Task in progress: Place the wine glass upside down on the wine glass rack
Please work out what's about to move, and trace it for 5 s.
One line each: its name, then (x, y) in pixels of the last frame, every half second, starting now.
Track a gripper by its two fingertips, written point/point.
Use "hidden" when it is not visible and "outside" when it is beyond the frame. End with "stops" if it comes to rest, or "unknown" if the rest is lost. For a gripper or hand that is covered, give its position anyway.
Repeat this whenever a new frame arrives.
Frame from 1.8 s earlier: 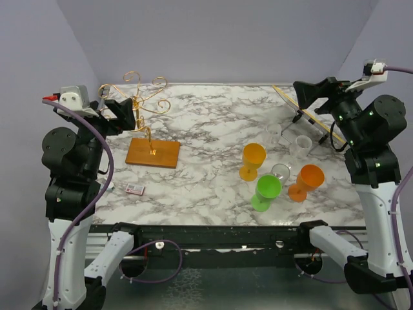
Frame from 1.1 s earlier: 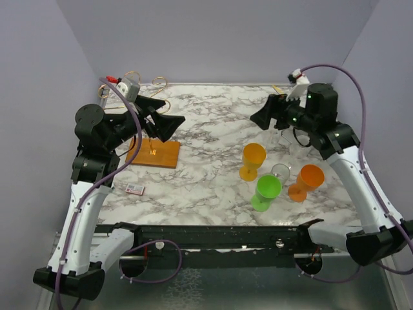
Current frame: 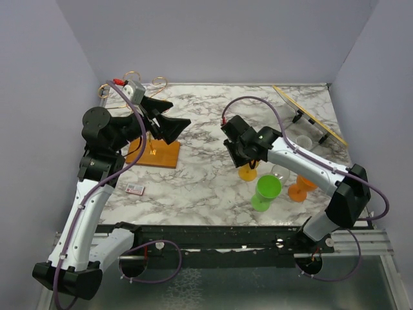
yellow plastic wine glass: (252, 161) (239, 141) (234, 100) (239, 85) (238, 83) (234, 83) (227, 80) (217, 80) (211, 85) (212, 86) (211, 88)
robot's left gripper: (174, 104)/(190, 119) (172, 103)/(189, 116) (177, 88)/(188, 82) (213, 83)/(220, 70) (218, 71)/(222, 62) (221, 65)/(221, 65) (214, 64)/(214, 64) (218, 60)/(218, 60) (216, 70)/(216, 70) (219, 71)/(219, 71) (215, 76)/(215, 76)
robot's right gripper: (237, 162)/(241, 160) (231, 142)/(231, 142) (228, 103)/(228, 103) (243, 95)/(243, 95) (240, 96)/(240, 96) (235, 99)/(235, 99) (228, 111)/(240, 104) (234, 108)/(251, 102) (223, 83)/(236, 87) (222, 53)/(232, 64) (217, 61)/(222, 67)

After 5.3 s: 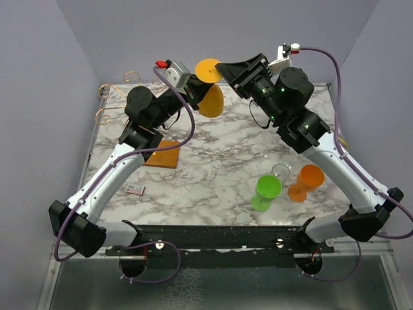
yellow plastic wine glass: (210, 90) (217, 82) (214, 86) (210, 90) (200, 86) (189, 72) (169, 68) (156, 83) (152, 89) (152, 93) (160, 94)
robot's left gripper: (215, 76)/(215, 76) (204, 79)/(220, 90) (195, 79)/(207, 75) (198, 80)/(202, 77) (202, 80)/(202, 80) (188, 57)/(188, 57) (168, 53)/(168, 53) (153, 67)/(153, 67) (149, 75)/(149, 75) (151, 79)/(151, 79) (164, 79)/(164, 79)
robot's right gripper: (218, 65)/(221, 70) (224, 64)/(224, 64) (221, 72)/(221, 72) (217, 76)/(217, 76) (209, 75)/(213, 78) (227, 78)/(235, 84) (232, 93)/(241, 97) (231, 99)/(240, 104) (230, 106)/(238, 111) (232, 108)/(240, 113) (236, 114)/(244, 120)

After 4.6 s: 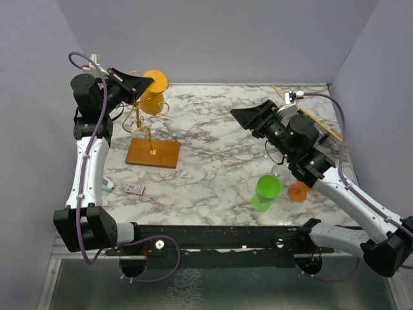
yellow plastic wine glass: (152, 94) (162, 95) (161, 97) (155, 99) (163, 97) (158, 89) (156, 89) (159, 92) (159, 94) stops
robot's left gripper: (152, 78)/(152, 78) (165, 79)/(165, 79) (161, 72)/(161, 72) (155, 77)/(156, 75) (141, 85)/(149, 76) (137, 85)/(147, 76) (137, 85)/(147, 77) (132, 83)/(145, 77) (175, 100)/(189, 106) (192, 125)/(203, 136) (194, 135)/(205, 145)
robot's right gripper: (233, 110)/(241, 116) (238, 113)/(245, 120) (240, 114)/(248, 120) (241, 113)/(249, 120) (242, 117)/(254, 124) (248, 124)/(263, 130) (251, 126)/(265, 131) (252, 129)/(269, 133) (255, 129)/(276, 131) (256, 131)/(273, 131) (260, 133)/(277, 132)

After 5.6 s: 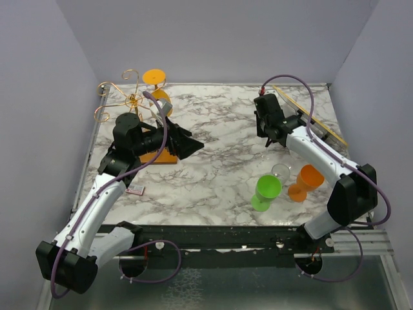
clear wine glass: (268, 140) (256, 129) (256, 111) (259, 99) (263, 94) (262, 91) (258, 93) (249, 92) (245, 92) (247, 96) (246, 101)
robot's left gripper: (193, 134)/(204, 144) (191, 131)/(203, 132) (209, 114)/(216, 102) (229, 100)/(236, 86) (246, 88)/(250, 80) (249, 79)/(250, 77) (249, 77)/(249, 77) (245, 74)/(245, 74) (250, 82)/(250, 82) (252, 89)/(252, 89) (250, 96)/(251, 98)
robot's right gripper: (263, 130)/(265, 130) (254, 124)/(254, 124) (255, 107)/(255, 107) (271, 106)/(272, 106) (276, 103)/(276, 103) (274, 101)/(274, 101) (271, 110)/(279, 107) (291, 103)/(302, 108) (253, 93)/(262, 97) (251, 89)/(256, 95) (251, 94)/(251, 94)

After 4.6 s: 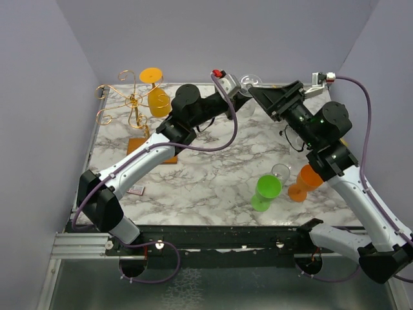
clear wine glass: (248, 97) (246, 102) (246, 103) (246, 104) (243, 107) (231, 120) (193, 135) (155, 150) (146, 156) (164, 149) (174, 145)
robot's left gripper: (253, 93)/(253, 93) (247, 95)/(251, 102) (248, 96)/(251, 104) (251, 101)/(253, 106) (253, 104)/(253, 104) (240, 119)/(240, 119) (199, 127)/(199, 127) (158, 132)/(158, 132) (138, 145)/(138, 145) (163, 137)/(163, 137) (179, 135)/(179, 135)
robot's right gripper: (251, 89)/(254, 94) (252, 96)/(252, 96) (256, 97)/(256, 97) (256, 97)/(256, 97) (253, 100)/(253, 100) (257, 99)/(257, 111) (268, 100)/(273, 112) (257, 108)/(265, 116) (245, 116)/(254, 122) (234, 120)/(242, 124) (199, 119)/(206, 123)

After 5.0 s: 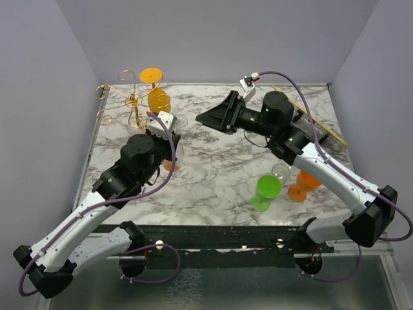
clear wine glass: (174, 145) (168, 137) (165, 136) (163, 130) (150, 121) (142, 118) (140, 127) (136, 125) (131, 134) (136, 137) (142, 137)
robot's left gripper: (179, 135)/(179, 135) (173, 129)/(173, 129) (168, 130)/(170, 131) (125, 128)/(143, 131) (106, 113)/(127, 115) (104, 113)/(126, 115) (101, 114)/(123, 115) stops
robot's right gripper: (197, 117)/(203, 122) (173, 115)/(178, 121) (171, 120)/(171, 120) (164, 113)/(164, 113) (151, 104)/(151, 104) (139, 106)/(139, 106) (136, 115)/(136, 115) (130, 114)/(130, 114) (125, 123)/(125, 123) (129, 127)/(129, 127) (137, 125)/(137, 125)

